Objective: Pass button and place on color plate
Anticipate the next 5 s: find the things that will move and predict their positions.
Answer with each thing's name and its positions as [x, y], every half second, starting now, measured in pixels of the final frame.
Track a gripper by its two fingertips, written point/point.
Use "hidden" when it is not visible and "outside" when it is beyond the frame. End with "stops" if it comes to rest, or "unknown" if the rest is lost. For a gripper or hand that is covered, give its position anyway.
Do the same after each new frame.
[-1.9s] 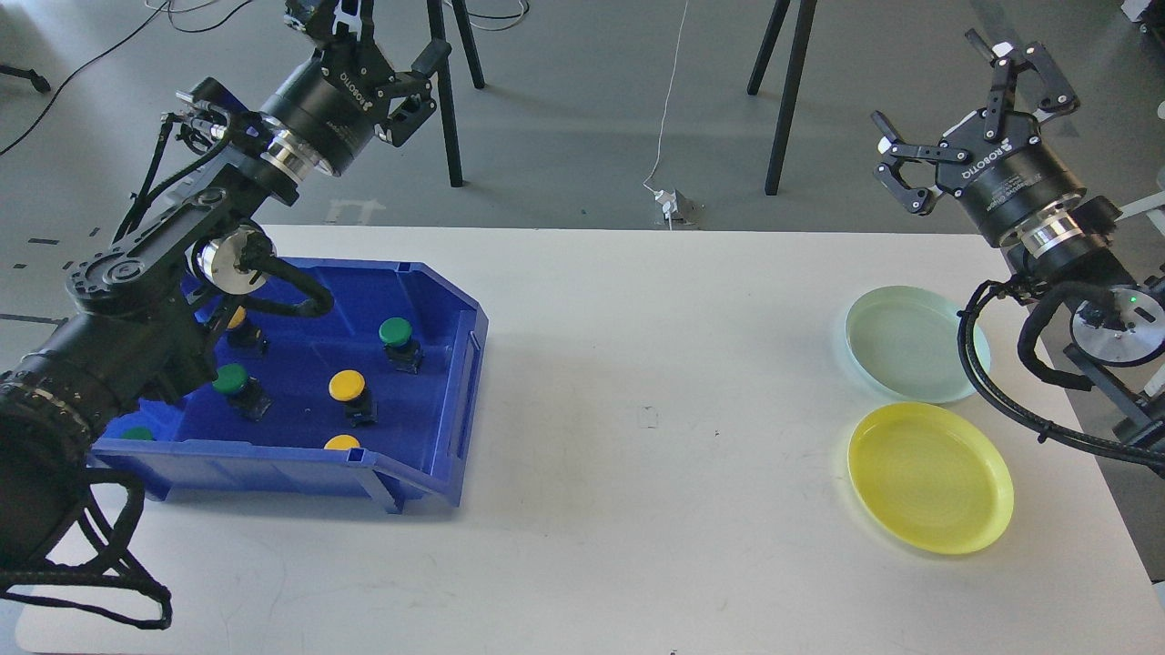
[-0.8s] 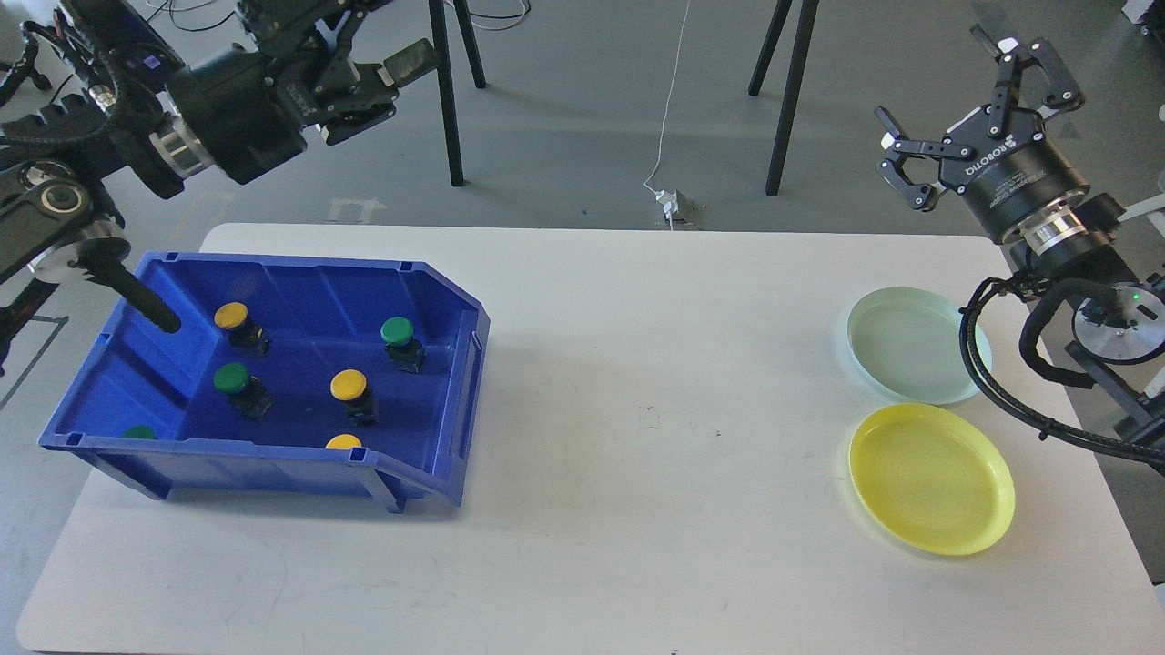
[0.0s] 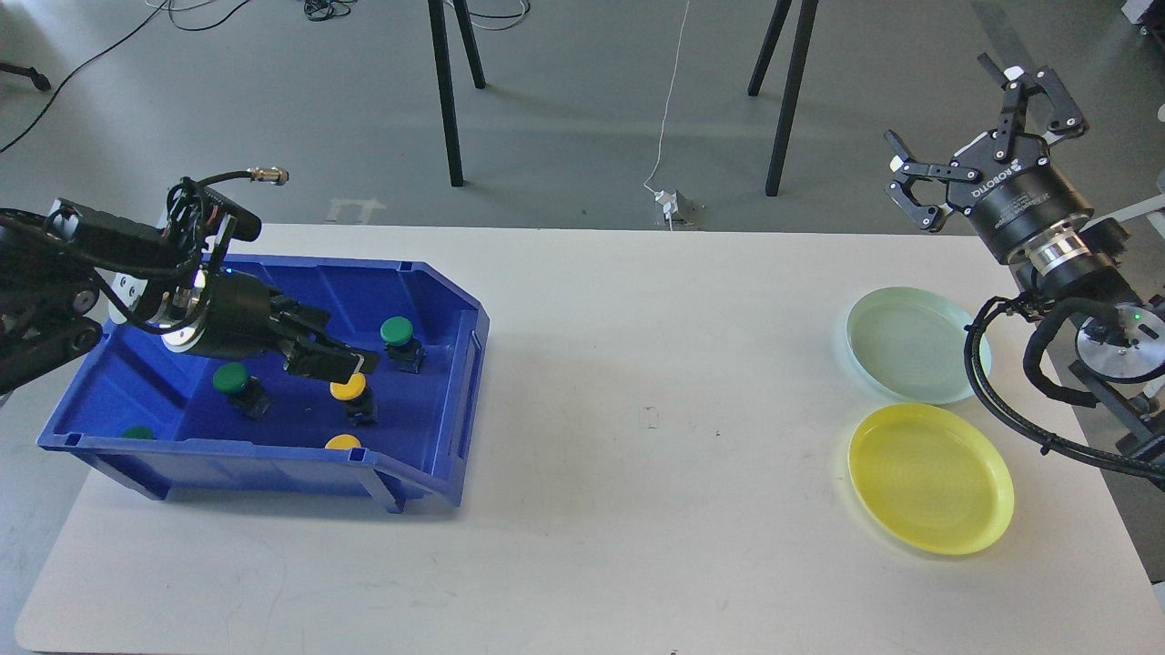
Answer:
yellow push button: [351, 397] [351, 397] [351, 397] [351, 397] [356, 398] [364, 390] [337, 279] [516, 204] [608, 214] stops
robot's left gripper: [365, 358]/[316, 322] [380, 373]/[330, 341] [371, 388]/[321, 358] [367, 397]/[321, 372] [362, 400]/[342, 388] [360, 389]/[356, 387] [323, 276]/[319, 273] [520, 124]/[517, 126] [589, 214]/[587, 217] [595, 208]/[593, 211] [592, 205]/[589, 208]
robot's right gripper: [980, 55]/[893, 125] [982, 66]/[895, 135] [982, 67]/[896, 136] [981, 72]/[896, 140] [988, 78]/[902, 146] [990, 77]/[903, 145] [1007, 68]/[918, 137] [954, 75]/[881, 154] [715, 138]/[679, 228] [646, 177]/[618, 267] [641, 175]/[612, 266]

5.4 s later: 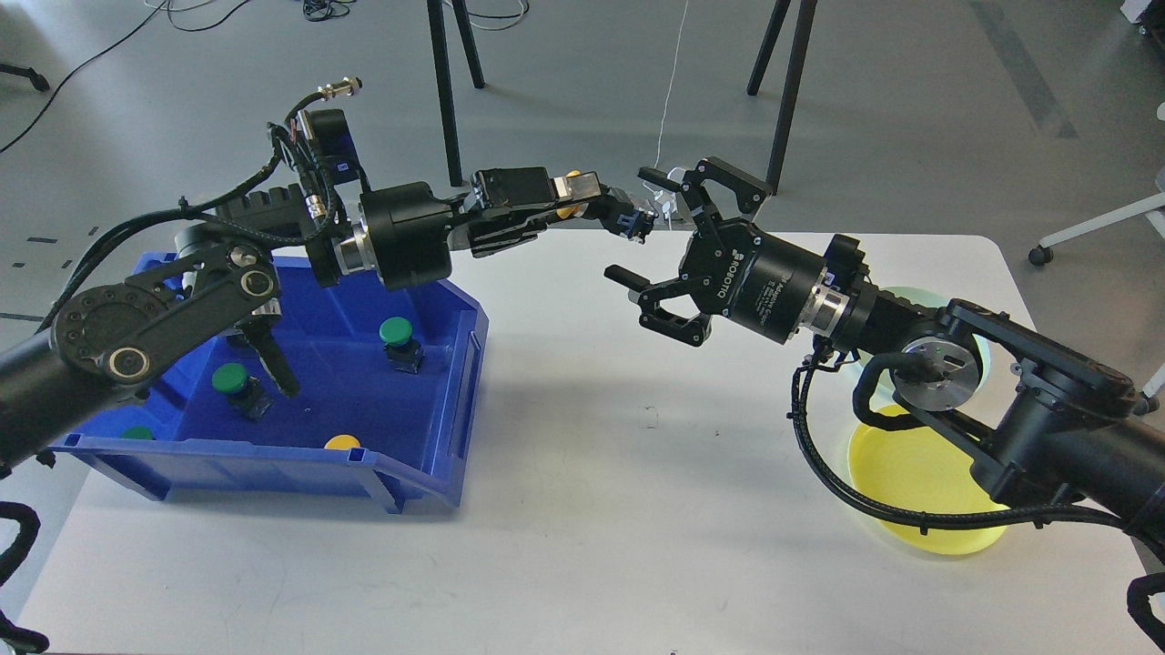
yellow push button: [610, 206] [609, 210] [608, 217] [686, 222] [890, 318] [999, 418] [977, 442] [964, 461] stops
robot's left gripper: [588, 201]/[586, 204] [590, 200]/[588, 204] [593, 191]/[579, 215] [583, 169]/[570, 204] [582, 166]/[569, 202] [580, 165]/[567, 202] [508, 133]/[499, 176] [383, 190]/[349, 201] [309, 327]/[263, 298] [250, 373]/[200, 349] [250, 381]/[200, 359]
robot's right gripper: [634, 176]/[606, 259] [613, 199]/[605, 220] [608, 216]/[607, 217] [659, 199]/[659, 200] [928, 320]/[927, 320] [1020, 458]/[1019, 459] [1011, 429]/[987, 472] [993, 366]/[949, 430] [996, 140]/[913, 214] stops

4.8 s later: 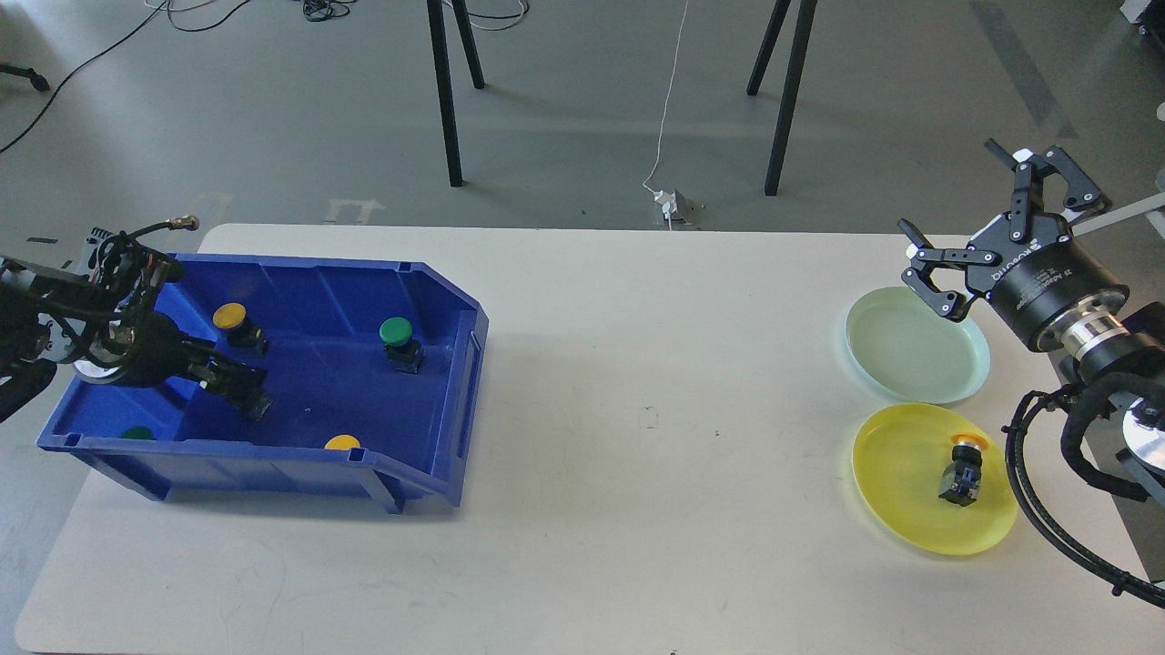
green push button: [242, 389] [243, 390] [245, 391] [308, 334] [427, 225] [556, 160] [576, 176] [593, 189] [593, 189] [593, 185] [591, 180]
robot's left gripper: [252, 376]/[202, 353] [253, 390]/[207, 369] [241, 388]/[224, 381] [248, 373]/[241, 370] [313, 255]/[306, 251] [546, 161]/[543, 167] [570, 190]/[568, 197] stops
robot's right gripper: [988, 141]/[906, 214] [987, 147]/[906, 219] [989, 154]/[909, 226] [989, 156]/[909, 227] [982, 170]/[906, 241] [841, 189]/[788, 266] [698, 162]/[648, 245] [649, 142]/[603, 227] [599, 159]/[571, 227] [605, 143]/[581, 194] [596, 166]/[591, 175]

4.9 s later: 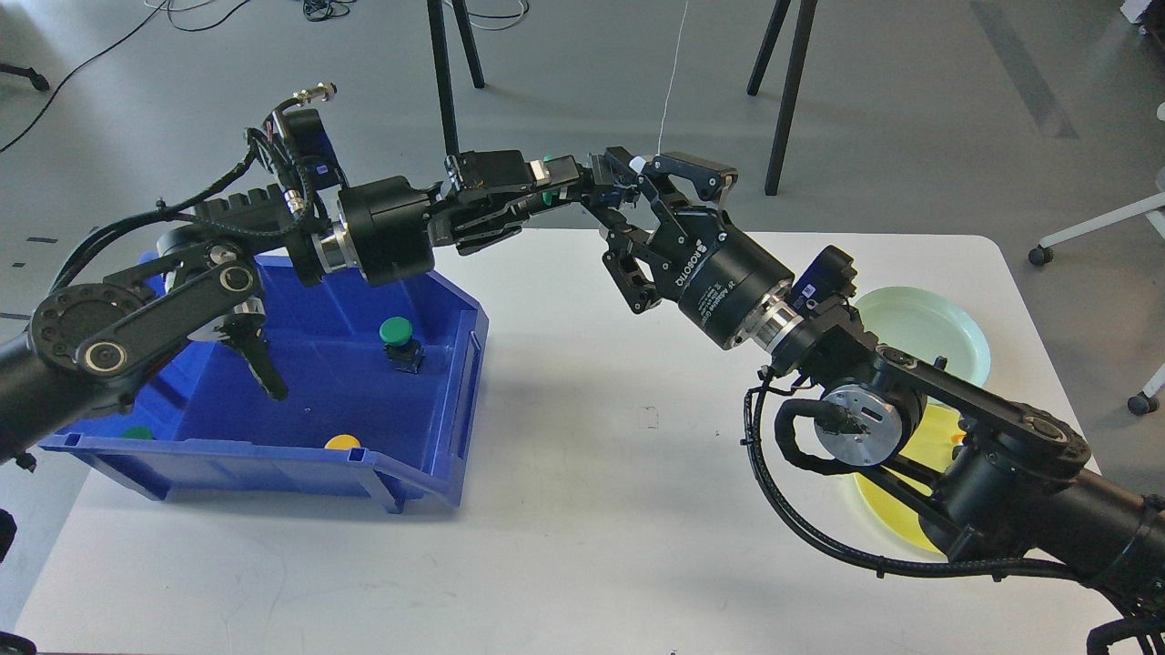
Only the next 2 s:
green push button: [592, 180] [590, 178] [720, 231] [850, 283] [945, 346]
robot's left gripper: [568, 187]/[566, 194] [563, 166]/[552, 207] [551, 151]/[543, 198] stops
robot's right gripper: [599, 160]/[590, 181] [596, 168]/[593, 174] [706, 160]/[703, 164] [901, 257]/[897, 259] [954, 337]/[939, 342]

